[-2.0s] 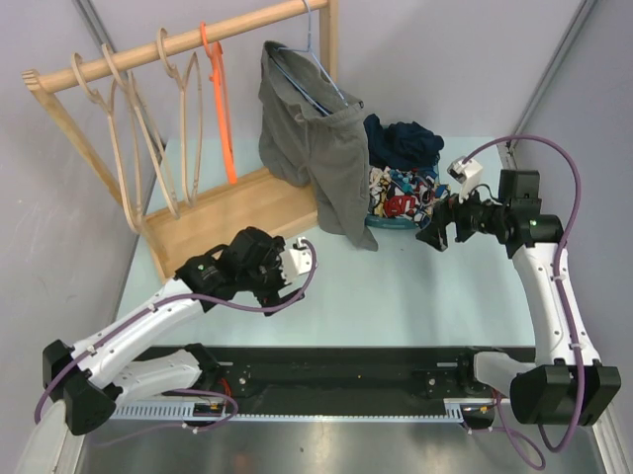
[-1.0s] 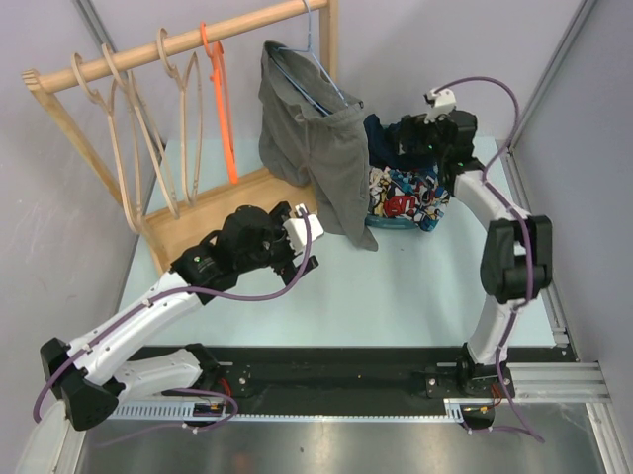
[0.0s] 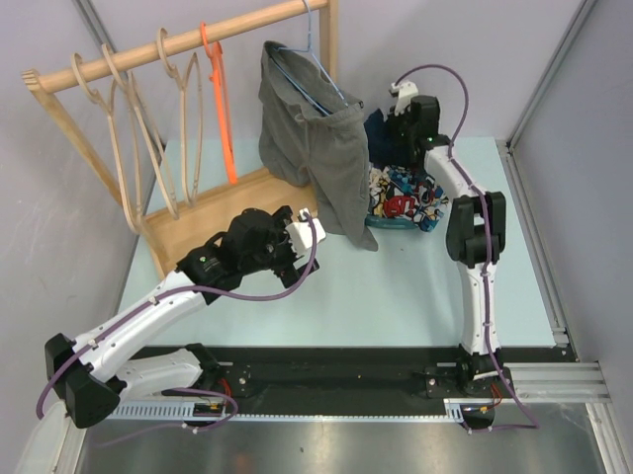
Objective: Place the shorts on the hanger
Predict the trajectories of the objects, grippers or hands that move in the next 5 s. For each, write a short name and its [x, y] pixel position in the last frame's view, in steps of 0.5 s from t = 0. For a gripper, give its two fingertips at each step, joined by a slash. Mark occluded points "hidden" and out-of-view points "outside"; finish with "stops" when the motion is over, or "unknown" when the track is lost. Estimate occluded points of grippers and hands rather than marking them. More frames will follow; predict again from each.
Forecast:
navy blue shorts: [398, 140] [417, 104] [431, 104] [422, 248] [343, 282] [334, 284] [334, 284] [328, 279] [319, 266] [312, 270] [313, 269]
robot's left gripper: [293, 232]/[311, 266] [297, 226]/[315, 260] [303, 221]/[319, 259] [294, 251]/[300, 295] [285, 273]/[286, 317] [339, 260]/[336, 291] [368, 275]/[363, 291] [358, 260]/[358, 260] [295, 216]/[295, 216] [284, 218]/[284, 218] [286, 221]/[286, 221]
robot's right gripper: [393, 129]/[393, 129] [431, 63]/[431, 63] [446, 57]/[446, 57] [412, 210]/[412, 210] [312, 277]/[308, 244] [397, 227]/[416, 209] [425, 234]/[450, 224] [425, 239]/[450, 229] [410, 262]/[431, 250] [355, 304]/[371, 281] [343, 295]/[361, 287]

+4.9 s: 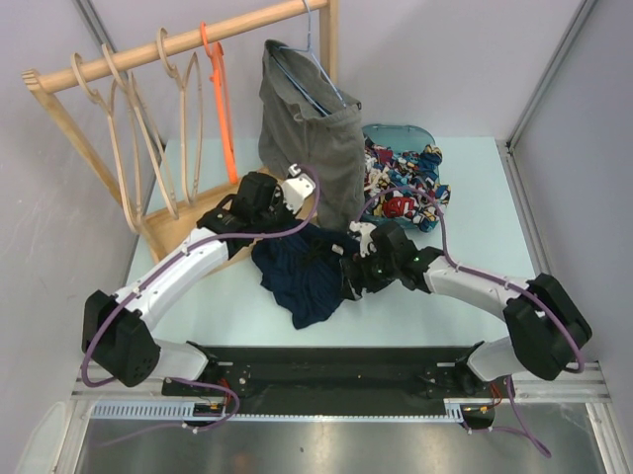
navy blue shorts: [311, 270] [323, 265] [348, 273] [344, 275] [341, 269] [343, 250] [356, 230] [346, 273] [342, 280] stops
robot's left gripper: [285, 221]/[285, 221] [289, 232]/[289, 232] [292, 254]/[299, 287] [323, 274]/[321, 309] [332, 286]/[332, 288] [312, 208]/[312, 208] [277, 172]/[277, 172] [286, 248]/[286, 248] [289, 274]/[293, 293] [295, 224]/[303, 267] [220, 126]/[259, 157]
robot's right gripper: [342, 295]/[363, 284] [372, 271]/[372, 271] [412, 264]/[412, 264] [411, 274]/[411, 274] [413, 273]/[413, 273] [432, 218]/[432, 218] [437, 175]/[437, 175] [403, 249]/[403, 249] [383, 281]/[388, 259] [369, 211]/[389, 183] [284, 128]/[310, 111]

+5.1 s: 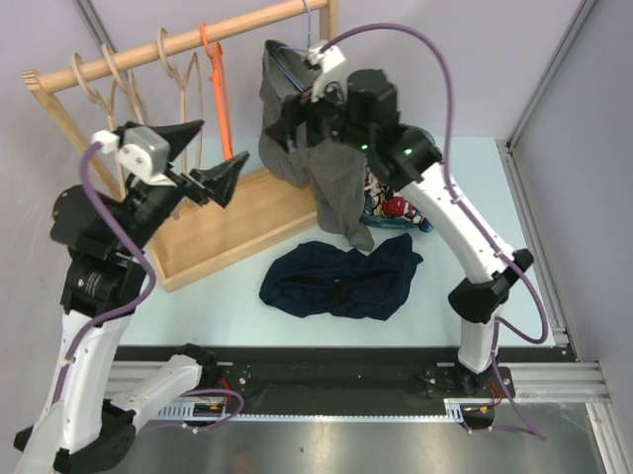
orange plastic hanger: [222, 105] [222, 105] [224, 102] [243, 85] [265, 85] [324, 165] [345, 264] [346, 272] [353, 273] stops
robot's left gripper: [203, 120]/[246, 149] [131, 112]/[185, 131] [130, 112]/[184, 130] [137, 105]/[190, 122] [159, 107]/[207, 127] [258, 178]/[281, 216] [278, 233]/[289, 271] [296, 266]/[296, 274] stops
robot's right gripper: [266, 130]/[293, 111] [216, 129]/[254, 110] [225, 139]/[248, 128] [256, 114]/[257, 113] [287, 117]/[288, 116] [381, 203]/[382, 201] [405, 280]/[405, 278] [400, 283]/[400, 280] [372, 289]/[372, 261] [341, 265]/[343, 247] [335, 257]/[335, 250]

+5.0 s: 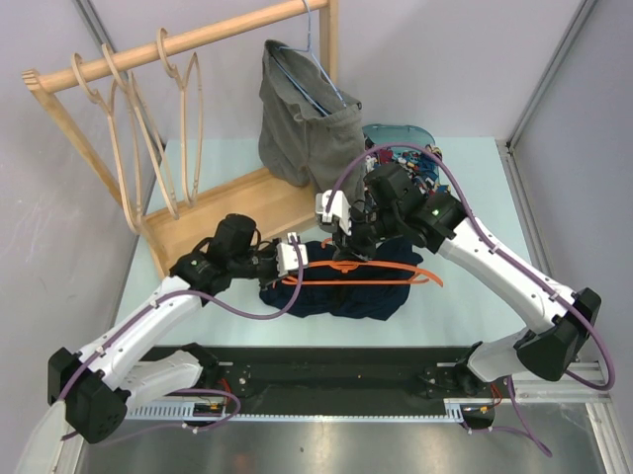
orange plastic hanger: [356, 271] [371, 263] [377, 263] [372, 262] [362, 263] [348, 265] [344, 263] [336, 253] [334, 255] [329, 240] [329, 236]
robot's left gripper: [298, 271]/[298, 271] [282, 250]/[289, 278] [281, 263]/[284, 286] [282, 274]/[283, 287] [286, 272]/[286, 272] [279, 253]/[281, 278] [290, 262]/[290, 284] [288, 264]/[289, 267] [283, 268]/[284, 271] [286, 262]/[287, 264] [287, 259]/[288, 262]
robot's right gripper: [334, 258]/[334, 249] [353, 253]/[353, 253] [360, 254]/[360, 254] [353, 255]/[353, 255] [340, 255]/[340, 255] [329, 257]/[329, 257] [326, 256]/[326, 256] [348, 248]/[353, 229] [399, 241]/[413, 228] [371, 286]/[387, 266] [368, 265]/[385, 250]

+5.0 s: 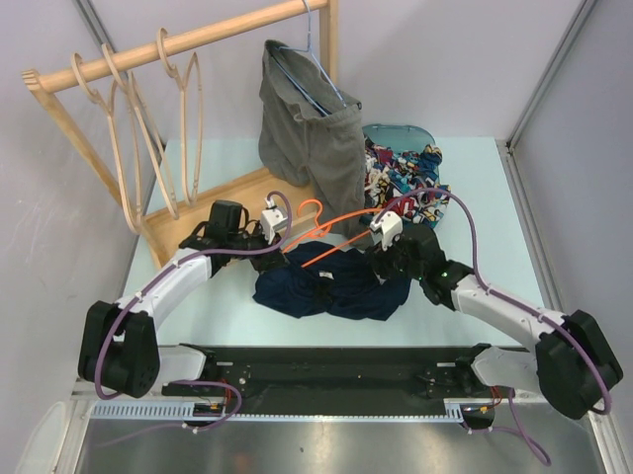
navy blue shorts: [334, 282] [334, 282] [338, 281] [340, 280] [340, 280] [340, 279] [341, 279] [340, 279] [337, 281] [340, 277] [341, 247]
orange plastic hanger: [329, 236] [329, 235] [334, 226] [336, 248] [336, 257] [339, 254] [338, 256] [334, 261] [330, 267] [329, 256] [323, 201]
robot's left gripper: [287, 259]/[288, 262] [287, 260]/[288, 262] [289, 256]/[290, 259] [283, 266]/[284, 270] [285, 265]/[285, 269] [292, 257]/[293, 261] [286, 258]/[287, 261] [285, 260]/[285, 264] [281, 265]/[280, 270] [281, 262]/[281, 266] [273, 180]/[292, 221]
robot's right gripper: [368, 265]/[385, 250] [371, 269]/[383, 259] [398, 255]/[398, 255] [422, 258]/[422, 258] [425, 258]/[425, 258] [410, 249]/[420, 243] [391, 242]/[407, 216] [374, 276]/[379, 240] [385, 299]/[388, 260] [379, 283]/[379, 278] [372, 247]/[375, 244]

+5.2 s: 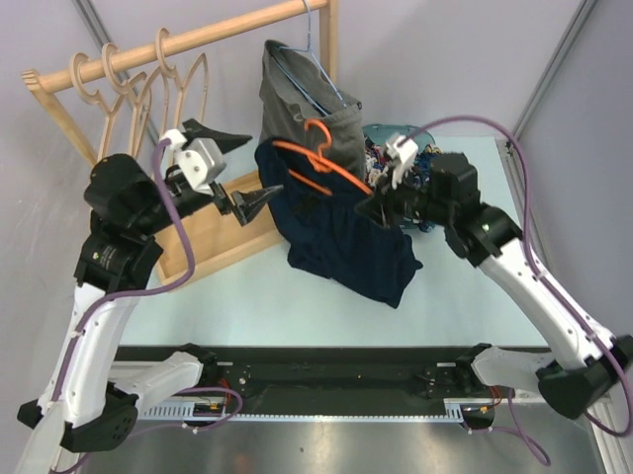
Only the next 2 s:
navy blue shorts: [339, 226] [308, 163] [288, 140] [287, 147] [289, 150]
orange plastic hanger: [318, 166] [289, 86] [273, 58] stops
robot's left gripper: [253, 138]/[282, 183] [233, 120]/[270, 164] [225, 123]/[264, 165] [251, 160]/[280, 197] [266, 216]/[287, 245]
robot's right gripper: [357, 206]/[360, 203] [316, 114]/[320, 112] [297, 99]/[301, 97] [291, 108]/[312, 98] [352, 129]/[383, 106]

